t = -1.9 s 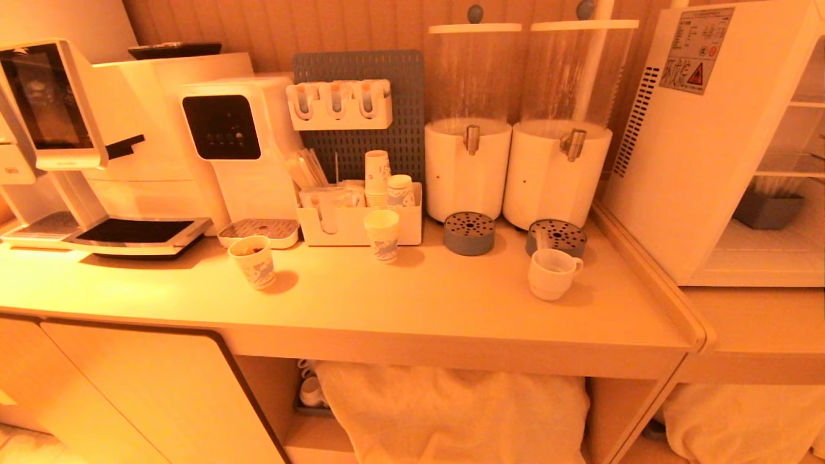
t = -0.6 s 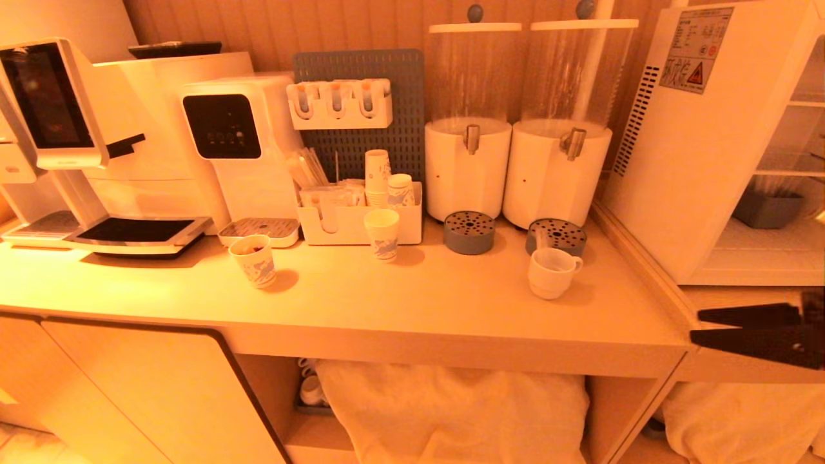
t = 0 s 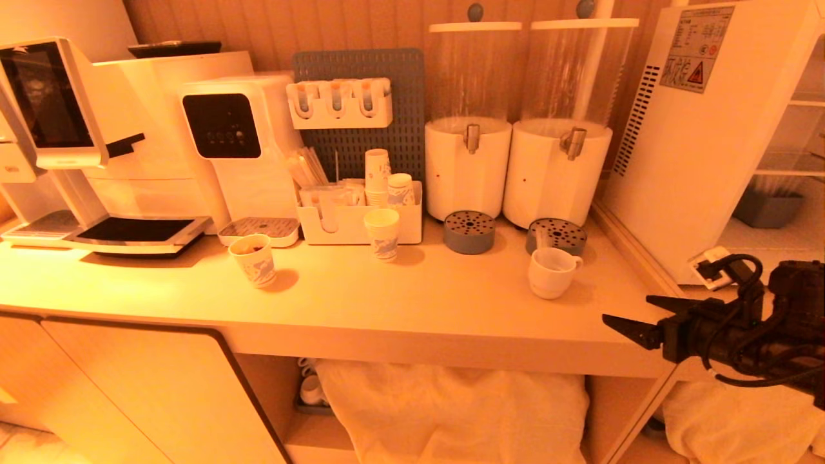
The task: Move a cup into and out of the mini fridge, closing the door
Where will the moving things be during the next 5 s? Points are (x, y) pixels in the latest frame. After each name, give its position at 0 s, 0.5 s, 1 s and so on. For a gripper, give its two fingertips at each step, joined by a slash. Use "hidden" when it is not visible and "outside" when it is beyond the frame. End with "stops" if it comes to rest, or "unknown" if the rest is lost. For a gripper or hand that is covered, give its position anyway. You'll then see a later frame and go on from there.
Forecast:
white mug with stirrer: (553, 273) (553, 273) (553, 273) (554, 273) (556, 272) (557, 272) (557, 271) (557, 271) (559, 270) (568, 267) (583, 260)
robot's right gripper: (600, 326)/(645, 304) (560, 308)/(605, 285) (550, 303)/(594, 281) (540, 294)/(583, 273) (533, 289)/(574, 269) (530, 289)/(571, 269) (529, 289)/(569, 270) (528, 290)/(568, 271) (534, 287)/(565, 274) (538, 289)/(566, 277) (553, 275)/(583, 264)

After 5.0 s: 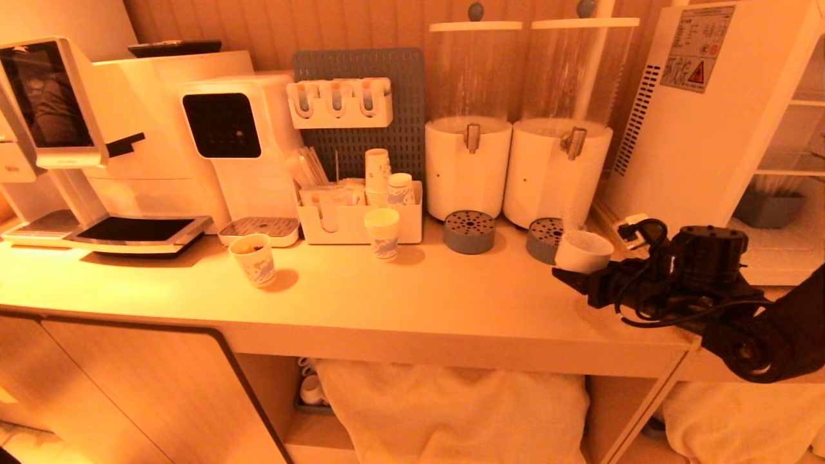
white mug with stirrer: (583, 260) (616, 250) (722, 234) hidden hidden hidden hidden hidden hidden hidden hidden
robot's right gripper: (553, 275)/(583, 264) (578, 269)/(611, 257) (648, 252)/(690, 237) outside/(613, 141) outside outside outside outside outside outside outside

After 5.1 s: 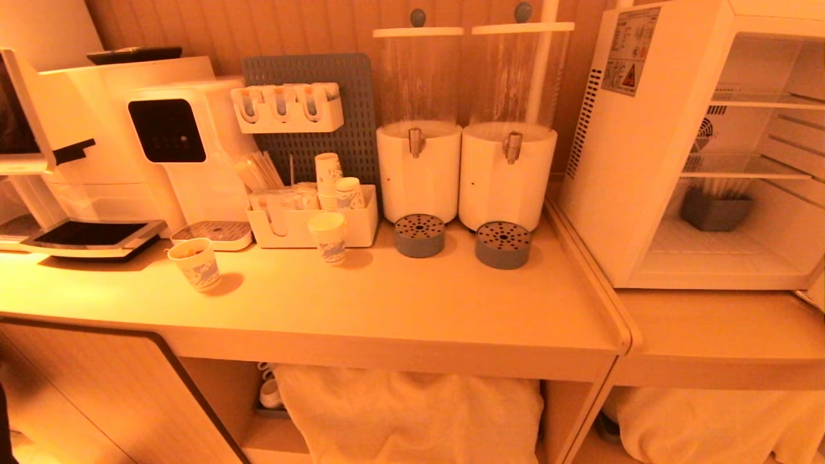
white mug with stirrer: hidden hidden hidden hidden (758, 217) (746, 223) (709, 226) (691, 225) (678, 223) stops
robot's right gripper: outside outside (778, 202)/(813, 207) (677, 222)/(716, 229) (708, 229)/(753, 233) (702, 234)/(748, 234) (674, 237)/(715, 238) (658, 237)/(697, 236) (650, 231)/(687, 231) (637, 233)/(670, 232) (636, 238)/(669, 237)

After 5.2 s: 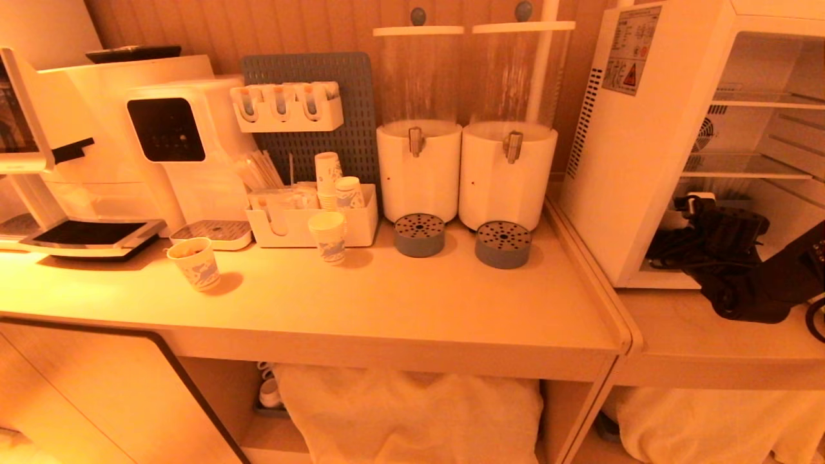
robot's right gripper: (636, 239)/(669, 239) (633, 245)/(666, 243) (629, 247)/(674, 245) (627, 248)/(678, 246) (632, 254)/(687, 252) (652, 261)/(710, 259) (725, 255)/(733, 255) (796, 251)/(798, 251) outside outside outside

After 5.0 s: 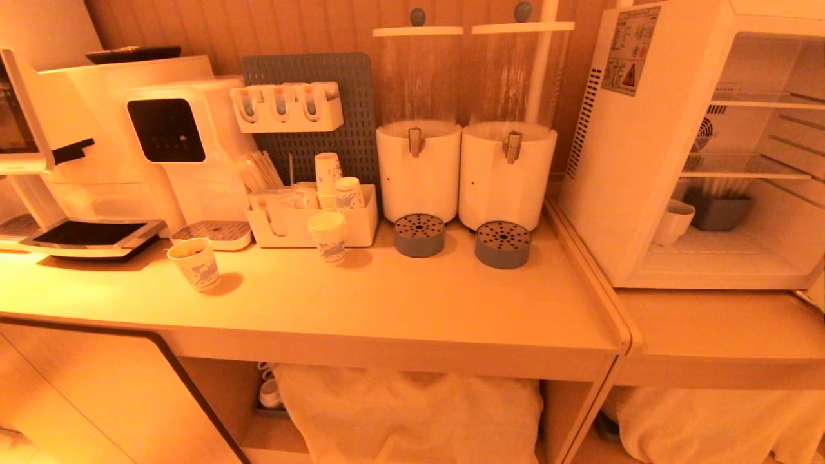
white mug with stirrer: (672, 222) (656, 211) (639, 200) (638, 196) (601, 198) (560, 200) (518, 201) (486, 202) (470, 202) stops
white-framed glass mini fridge door: hidden hidden (817, 237) (820, 238) (802, 235) (776, 230) (749, 228) (723, 226) (707, 226) stops

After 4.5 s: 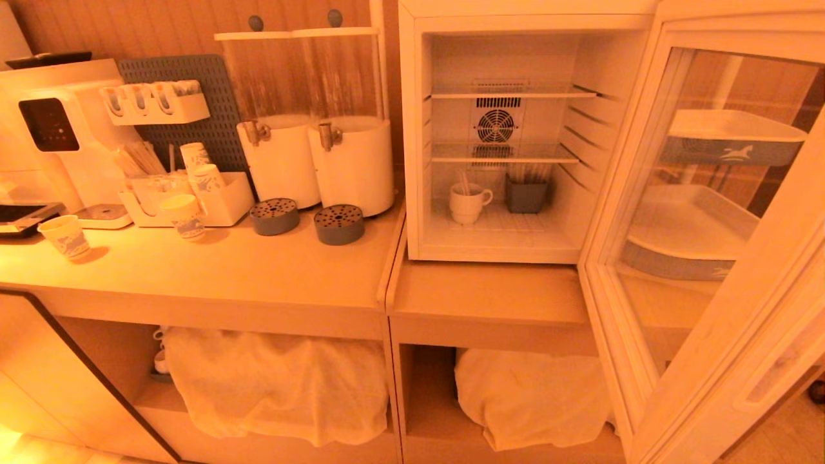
white-framed glass mini fridge door: (706, 226) (706, 226) (706, 226) (706, 226) (706, 226) (703, 224) (675, 209) (581, 170) (540, 150) (536, 143) (532, 137)
robot's right gripper: outside outside outside outside outside (771, 239)/(772, 239) (689, 207)/(689, 207) (593, 177)/(594, 177) (534, 169)/(535, 169) (530, 179)/(531, 179) (549, 188)/(550, 188)

